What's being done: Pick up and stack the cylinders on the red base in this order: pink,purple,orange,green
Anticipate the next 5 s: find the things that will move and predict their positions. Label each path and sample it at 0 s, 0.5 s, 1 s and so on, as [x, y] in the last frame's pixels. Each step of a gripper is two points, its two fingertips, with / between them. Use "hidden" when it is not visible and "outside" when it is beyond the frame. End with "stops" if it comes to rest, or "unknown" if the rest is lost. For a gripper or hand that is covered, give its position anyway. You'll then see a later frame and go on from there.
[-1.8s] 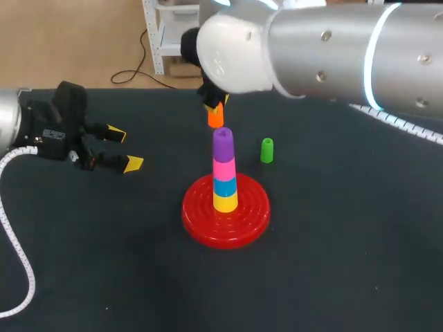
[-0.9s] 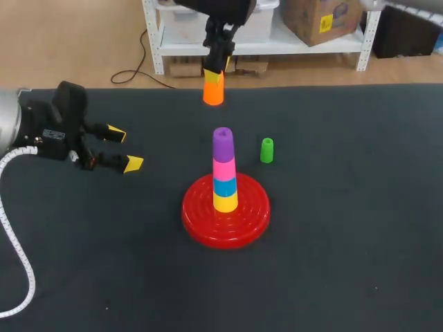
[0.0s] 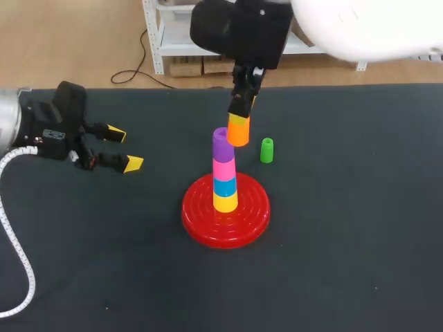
orange cylinder: [239, 129] [230, 127] [224, 120] [223, 121] [221, 123] [221, 124] [221, 131] [221, 127] stops
robot's right gripper: [239, 122]/[244, 110] [231, 121]/[236, 110] [223, 114]/[228, 104] [221, 115]/[226, 105] [221, 116]/[225, 106] [221, 118]/[226, 108] [220, 126]/[225, 116] [211, 105]/[225, 84] [247, 95]/[277, 72] [267, 129]/[299, 114] [263, 144]/[295, 129]

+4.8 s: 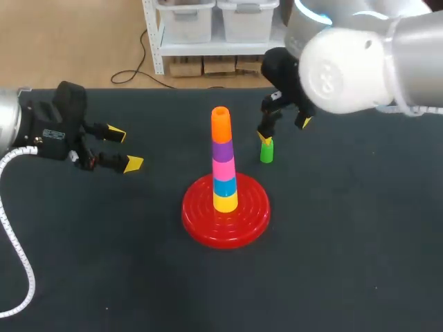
green cylinder: [267, 150] [267, 150] [267, 150] [267, 150] [267, 150] [267, 150] [265, 149] [255, 107] [238, 73] [224, 64] [220, 86]
robot's right gripper: [268, 142]/[299, 126] [261, 148]/[292, 134] [255, 147]/[287, 132] [260, 145]/[278, 136] [262, 144]/[275, 137] [263, 146]/[272, 141] [263, 144]/[271, 140] [254, 101]/[262, 96] [235, 47]/[242, 41] [223, 49]/[228, 41] [217, 77]/[220, 68]

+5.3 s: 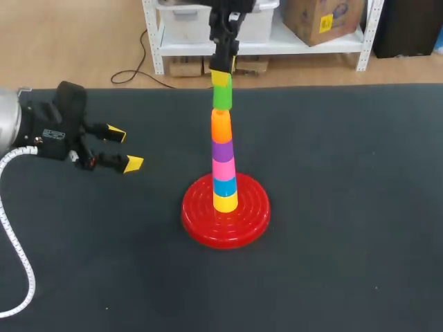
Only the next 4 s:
green cylinder: [222, 92] [222, 100] [223, 102] [223, 102] [222, 103] stops
robot's right gripper: [221, 83]/[224, 74] [220, 91]/[224, 83] [221, 94]/[224, 85] [221, 94]/[224, 85] [221, 93]/[224, 84] [221, 96]/[224, 87] [222, 103]/[225, 93] [224, 99]/[227, 90] [218, 95]/[221, 86]

